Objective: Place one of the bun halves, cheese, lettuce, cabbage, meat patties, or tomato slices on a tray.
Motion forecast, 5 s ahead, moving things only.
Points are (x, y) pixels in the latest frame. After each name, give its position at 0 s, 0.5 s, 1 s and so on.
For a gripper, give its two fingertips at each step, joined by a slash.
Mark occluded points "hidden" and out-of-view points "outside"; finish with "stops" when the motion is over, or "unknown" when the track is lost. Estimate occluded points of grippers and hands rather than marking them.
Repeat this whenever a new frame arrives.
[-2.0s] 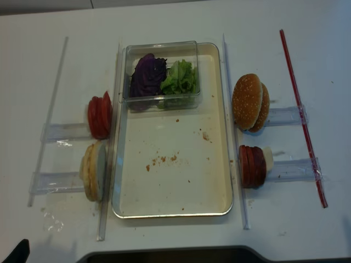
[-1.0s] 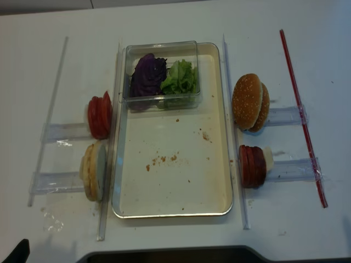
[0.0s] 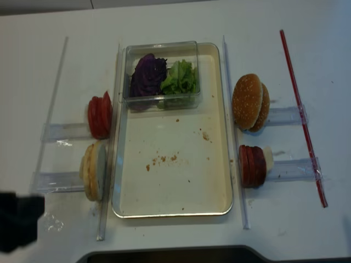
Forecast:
pale bun half with golden rim: (98, 171) (98, 171) (98, 171) (98, 171) (101, 172) (103, 172) (101, 170) (105, 165) (108, 160) (132, 160) (172, 159)
pale irregular bun half: (90, 173) (90, 173) (90, 173) (90, 173) (90, 173) (90, 173) (88, 173) (78, 195) (68, 217) (59, 223) (59, 224)
black robot gripper: (4, 225)/(14, 225) (14, 165)/(34, 166) (57, 158)/(80, 161) (86, 164)/(109, 167) (92, 164)/(114, 164) (95, 166)/(116, 166) (94, 164)/(109, 164) (96, 159)/(110, 159) (98, 153)/(111, 155) (121, 152)/(134, 156) (159, 150)/(171, 154)

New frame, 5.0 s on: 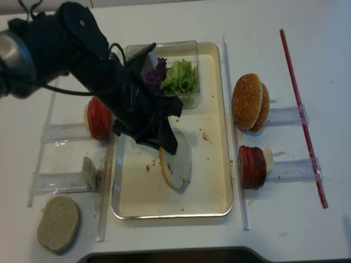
pale bun half with golden rim: (175, 159) (177, 157) (178, 154) (180, 156) (181, 163) stops
black robot gripper: (162, 150)/(174, 154) (166, 148)/(177, 152) (166, 145)/(178, 149) (164, 148)/(178, 151) (156, 155)/(176, 155) (143, 133)/(166, 134) (112, 98)/(138, 102) (87, 84)/(116, 88) outside outside outside

